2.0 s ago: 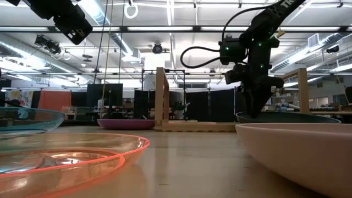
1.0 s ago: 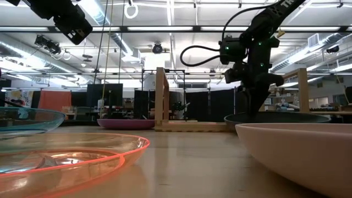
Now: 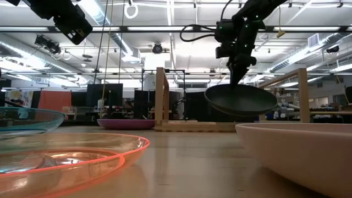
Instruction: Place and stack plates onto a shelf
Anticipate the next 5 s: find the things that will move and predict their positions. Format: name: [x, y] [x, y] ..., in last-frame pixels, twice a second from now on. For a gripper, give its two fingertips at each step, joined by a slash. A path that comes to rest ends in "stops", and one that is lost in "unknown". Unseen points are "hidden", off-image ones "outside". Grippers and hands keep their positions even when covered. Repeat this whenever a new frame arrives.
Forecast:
dark green plate: [241, 100] [242, 104] [244, 108] [243, 109] [242, 113] [246, 122] stops
robot's left gripper: [86, 27]/[76, 14] [86, 27]/[76, 14] [86, 27]/[75, 14] [86, 27]/[76, 14] [86, 27]/[76, 14] [86, 27]/[75, 14] [97, 34]/[89, 24] [111, 68]/[107, 67] [112, 99]/[109, 102] [117, 112]/[115, 115] [117, 124]/[116, 127]
robot's right gripper: [232, 88]/[232, 88] [236, 90]/[236, 90] [241, 99]/[241, 99] [239, 98]/[239, 98] [239, 99]/[239, 98] [239, 99]/[239, 97] [237, 99]/[238, 98] [231, 97]/[232, 97] [225, 95]/[225, 95] [219, 92]/[219, 93] [217, 89]/[216, 90]

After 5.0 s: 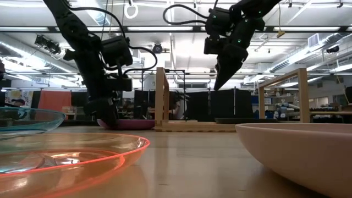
purple plate: [127, 124] [124, 124] [114, 114] [109, 97] [119, 63] [130, 46] [136, 38] stops
robot's left gripper: [117, 124]/[116, 127] [116, 125]/[115, 126] [112, 119]/[112, 119] [114, 96]/[114, 96] [120, 63]/[120, 63] [121, 57]/[121, 58] stops
robot's right gripper: [217, 89]/[216, 90] [216, 86]/[215, 88] [216, 84]/[215, 86] [210, 81]/[211, 85] [181, 61]/[185, 67] [166, 26]/[169, 33] [166, 27]/[169, 34] [166, 27]/[170, 34] [165, 26]/[169, 33] [158, 36]/[163, 43] [159, 40]/[163, 45]

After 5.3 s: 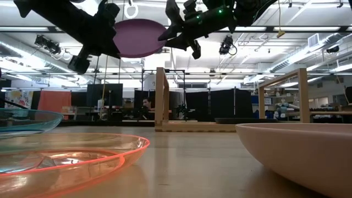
purple plate: [139, 38] [140, 35] [148, 43] [170, 51] [211, 67] [231, 91] [237, 102] [243, 103] stops
robot's left gripper: [120, 54]/[120, 55] [121, 52]/[119, 56] [122, 50]/[118, 58] [123, 51]/[119, 60] stops
robot's right gripper: [159, 40]/[163, 45] [161, 43]/[162, 44] [167, 48]/[168, 49] [188, 51]/[188, 51] [232, 57]/[232, 57] [246, 83]/[246, 84] [248, 92]/[249, 93] [254, 92]/[255, 92] [253, 92]/[254, 92] stops

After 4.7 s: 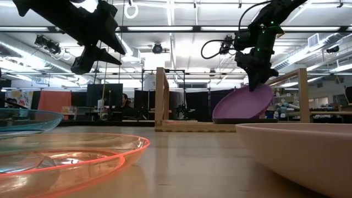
purple plate: [243, 103] [244, 106] [245, 113] [245, 117] stops
robot's left gripper: [124, 52]/[121, 62] [124, 52]/[121, 62] [124, 52]/[121, 62] [124, 52]/[121, 62] [124, 52]/[121, 62] [124, 52]/[121, 62] [124, 53]/[121, 62] [124, 53]/[121, 62] [125, 56]/[124, 64] [124, 71]/[119, 71] [71, 93]/[58, 85]
robot's right gripper: [251, 91]/[254, 92] [251, 91]/[256, 93] [251, 92]/[257, 92] [220, 76]/[225, 82] [212, 70]/[214, 77] [220, 95]/[222, 100] [233, 114]/[236, 116] [233, 113]/[236, 116] [215, 88]/[217, 94] [209, 64]/[208, 73] [214, 55]/[210, 67]

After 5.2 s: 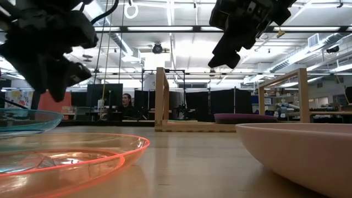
transparent blue plate: [14, 122] [14, 122] [14, 122] [9, 127] [25, 100] [101, 80] [129, 67] [142, 55] [155, 43] [156, 40] [158, 37]
transparent orange plate: [47, 162] [47, 162] [47, 162] [48, 144] [60, 161] [62, 163] stops
robot's left gripper: [60, 101]/[43, 93] [41, 130]/[19, 127] [26, 137]/[8, 134] [19, 135]/[18, 135] [33, 112]/[32, 112] [97, 72]/[96, 72] [127, 51]/[127, 50] [128, 48]/[128, 48] [130, 44]/[131, 44] [133, 39]/[133, 39] [133, 39]/[133, 39]
robot's right gripper: [214, 54]/[210, 66] [214, 54]/[209, 65] [213, 53]/[208, 64] [213, 53]/[208, 64] [211, 51]/[207, 62] [194, 29]/[190, 42] [186, 45]/[190, 52] [185, 36]/[187, 46] [181, 31]/[185, 40] [183, 36]/[186, 41] [185, 39]/[185, 39]

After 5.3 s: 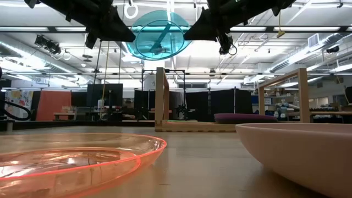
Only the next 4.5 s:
transparent blue plate: [159, 35] [169, 36] [188, 46] [197, 69] [192, 96] [191, 107] [192, 109] [193, 111] [194, 111] [192, 123]
robot's right gripper: [184, 38]/[184, 38] [187, 41]/[187, 41] [214, 39]/[214, 39] [216, 75]/[216, 75] [208, 100]/[208, 100] [206, 101]/[206, 101] [206, 100]/[207, 101] [204, 99]/[208, 103] [204, 99]/[210, 104] [202, 96]/[208, 102]

